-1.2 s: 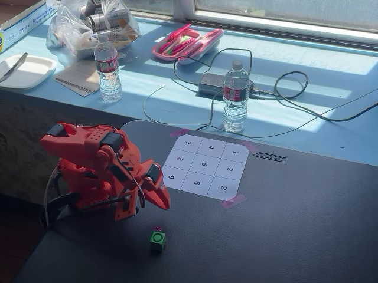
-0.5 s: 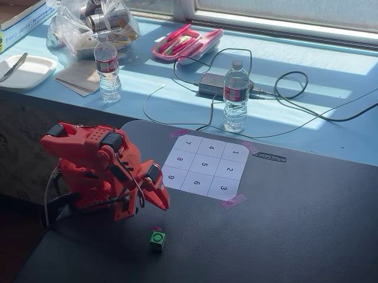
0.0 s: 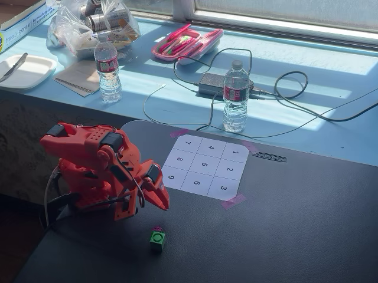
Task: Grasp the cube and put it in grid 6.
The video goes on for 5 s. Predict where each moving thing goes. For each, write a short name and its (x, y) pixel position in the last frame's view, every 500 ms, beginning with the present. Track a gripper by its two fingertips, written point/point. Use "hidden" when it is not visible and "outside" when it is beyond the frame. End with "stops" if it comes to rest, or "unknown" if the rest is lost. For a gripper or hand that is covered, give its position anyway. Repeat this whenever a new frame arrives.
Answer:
green cube: (158, 241) (158, 241) (158, 241) (158, 241) (158, 241) (158, 241) (158, 241) (155, 241) (158, 230) (168, 215) hidden
gripper: (164, 210)/(165, 210) (164, 210)/(164, 210) (163, 210)/(163, 210) (156, 214)/(164, 216) (149, 220)/(163, 229) (145, 228)/(163, 237) (145, 236)/(163, 246) (144, 241)/(154, 247) (145, 238)/(152, 242) (180, 189)/(188, 190) (188, 162)/(196, 162)

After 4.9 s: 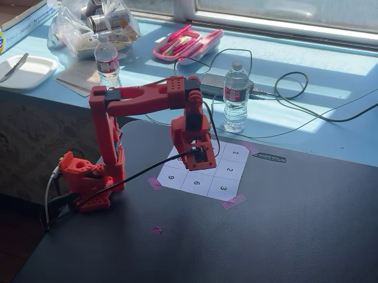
green cube: hidden (194, 167) (193, 177) stops
gripper: (187, 164)/(195, 164) (189, 170)/(196, 170) (189, 180)/(196, 181) (189, 180)/(197, 180) (187, 179)/(207, 180) (195, 165)/(198, 165) (183, 187)/(183, 187) (170, 216)/(170, 216) (163, 216)/(163, 216) (164, 212)/(164, 212) (164, 210)/(165, 210)

